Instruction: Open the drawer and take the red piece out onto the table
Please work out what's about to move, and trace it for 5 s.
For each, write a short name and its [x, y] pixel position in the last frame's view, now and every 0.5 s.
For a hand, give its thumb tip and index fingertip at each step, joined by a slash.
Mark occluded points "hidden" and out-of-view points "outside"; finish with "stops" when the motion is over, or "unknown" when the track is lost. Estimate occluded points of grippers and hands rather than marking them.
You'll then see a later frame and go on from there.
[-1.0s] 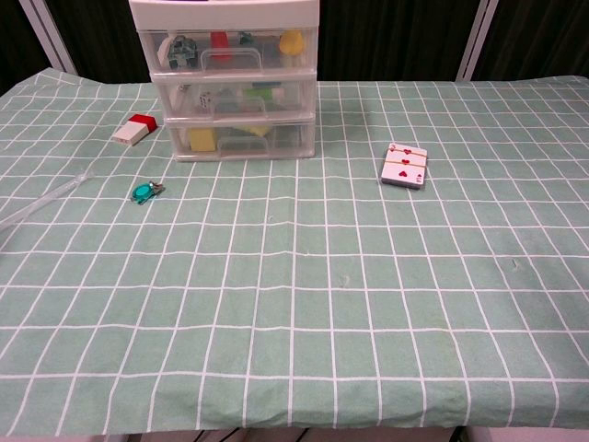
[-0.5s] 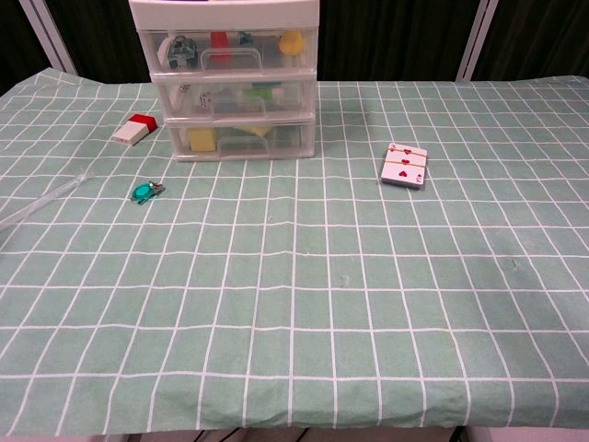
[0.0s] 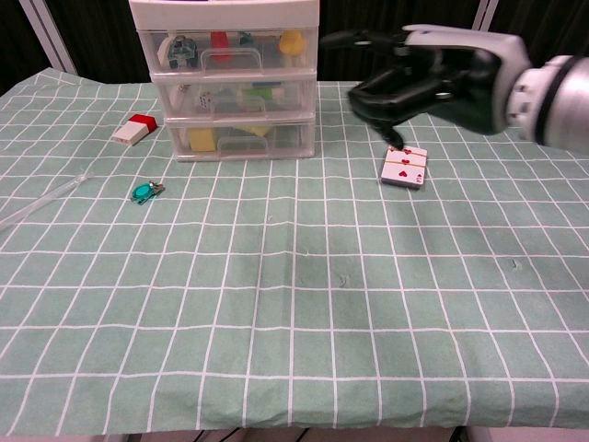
red thimble-shaped piece: [220, 46] [220, 46] [220, 46] [217, 45] [210, 55] [207, 68] [206, 74] [206, 79] [205, 91] stops
clear plastic drawer: [231, 44] [231, 44] [231, 44] [228, 43] [222, 53] [218, 68] [218, 75] [217, 79] [215, 91] stops
white plastic drawer cabinet: [234, 74] [234, 74] [234, 74] [230, 73] [226, 75] [223, 78] stops
black and silver robot hand: [351, 95]/[321, 42] [238, 88]/[236, 64] [216, 88]/[215, 66] [205, 87]/[201, 66] [206, 99]/[194, 77] [211, 133]/[201, 92] [247, 132]/[229, 69] [280, 106]/[252, 48] [286, 125]/[253, 93] [297, 78]/[249, 26] [238, 55]/[202, 17]

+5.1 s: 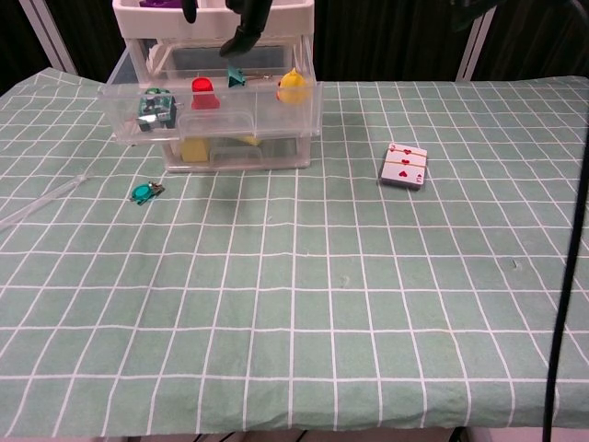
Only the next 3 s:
red thimble-shaped piece: [204, 94] [204, 94] [204, 90] [224, 67] [318, 71] [335, 206] [331, 246]
black and silver robot hand: [223, 52]/[190, 19] [217, 93]/[189, 68] [214, 98]/[190, 79] [233, 74]/[212, 55] [329, 82]/[309, 58] [347, 213]/[326, 195] [410, 203]/[363, 131]

